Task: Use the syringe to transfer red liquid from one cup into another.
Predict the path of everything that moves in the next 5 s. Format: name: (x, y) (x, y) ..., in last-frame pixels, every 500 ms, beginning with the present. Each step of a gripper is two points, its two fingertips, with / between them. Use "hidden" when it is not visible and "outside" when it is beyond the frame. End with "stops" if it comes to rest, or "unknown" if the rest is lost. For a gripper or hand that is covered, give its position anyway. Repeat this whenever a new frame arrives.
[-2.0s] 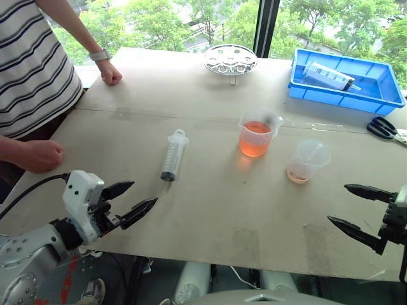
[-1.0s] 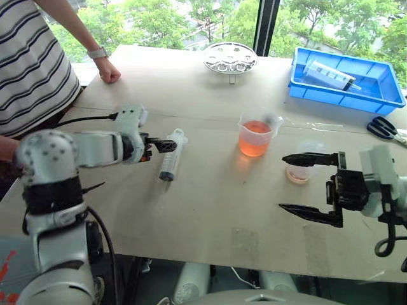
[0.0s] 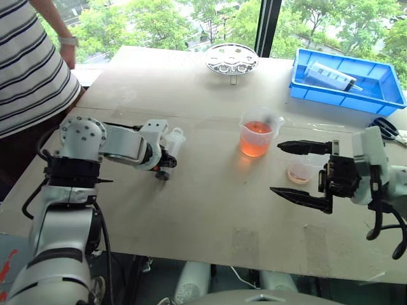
clear syringe with ring plunger: (170, 156) (231, 78) (255, 67) (261, 79) (268, 87) (271, 91) (271, 91) (270, 91) (272, 88) (272, 83) (270, 86)
left gripper: (176, 165)/(166, 154) (241, 98)/(226, 89) (263, 86)/(249, 77) (268, 96)/(256, 85) (275, 103)/(262, 92) (278, 107)/(264, 96) (277, 107)/(264, 96) (277, 106)/(264, 95) (281, 104)/(264, 87) (282, 92)/(267, 79) (278, 95)/(266, 82)
right gripper: (270, 187)/(277, 146) (272, 121)/(293, 94) (275, 86)/(302, 69) (273, 64)/(302, 54) (282, 69)/(307, 55) (279, 69)/(303, 56) (268, 74)/(292, 62) (259, 81)/(280, 74) (264, 76)/(282, 72) (261, 77)/(282, 70) (258, 87)/(283, 75)

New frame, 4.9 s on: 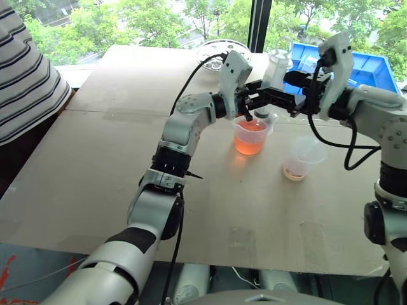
clear syringe with ring plunger: (272, 84) (264, 96) (261, 101) (260, 101) (258, 101) (256, 98) (257, 96) (257, 96) (257, 95) stops
left gripper: (280, 93)/(267, 80) (273, 104)/(260, 91) (270, 109)/(258, 96) (269, 109)/(256, 97) (266, 109)/(254, 98) (265, 108)/(253, 97) (265, 108)/(252, 97) (265, 108)/(252, 97) (266, 107)/(253, 96) stops
right gripper: (257, 90)/(284, 77) (262, 76)/(282, 65) (265, 70)/(277, 63) (264, 70)/(271, 64) (261, 69)/(267, 65) (260, 64)/(266, 59) (260, 61)/(267, 56) (261, 60)/(268, 55) (262, 58)/(268, 53) (262, 57)/(269, 52) (263, 54)/(269, 49)

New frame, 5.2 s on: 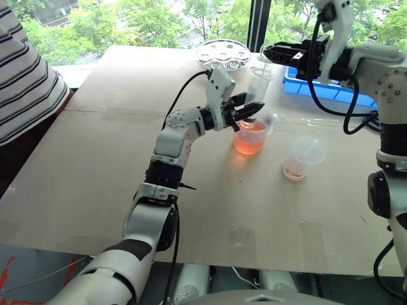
clear syringe with ring plunger: (256, 91) (256, 83) (256, 73) (254, 64) (263, 66) (319, 60) (327, 107) (333, 115) (334, 117) (335, 117) (332, 119)
left gripper: (265, 104)/(252, 93) (266, 96)/(252, 86) (267, 86)/(252, 78) (265, 78)/(250, 71) (273, 78)/(258, 72) (330, 75)/(312, 65) (332, 122)/(319, 107) (337, 131)/(324, 116) (338, 134)/(325, 117) stops
right gripper: (263, 51)/(270, 47) (279, 51)/(292, 42) (298, 50)/(320, 36) (307, 63)/(335, 47) (313, 92)/(340, 75) (355, 91)/(387, 76) (372, 79)/(404, 67) (348, 80)/(378, 63) (352, 82)/(371, 71) (361, 81)/(366, 77) (353, 86)/(358, 81)

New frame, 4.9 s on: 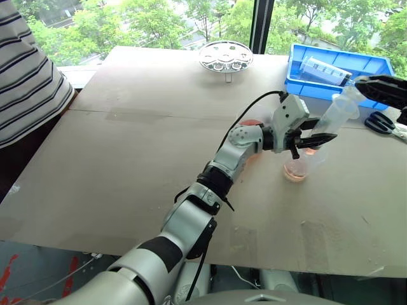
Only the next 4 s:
clear syringe with ring plunger: (333, 118) (330, 123) (329, 123) (328, 109) (291, 104) (237, 126) (183, 148) (172, 154) (175, 154)
left gripper: (338, 135)/(324, 118) (337, 136)/(324, 119) (336, 136)/(323, 119) (339, 121)/(323, 107) (304, 111)/(287, 102) (248, 130)/(234, 122) (192, 149)/(181, 142) (170, 166)/(151, 155) (158, 186)/(135, 173)
right gripper: (355, 85)/(360, 79) (345, 93)/(350, 89) (342, 94)/(348, 90) (351, 95)/(372, 78) (361, 105)/(380, 84) (335, 149)/(350, 120) (309, 194)/(321, 157) (316, 202)/(330, 170) (330, 208)/(345, 180)

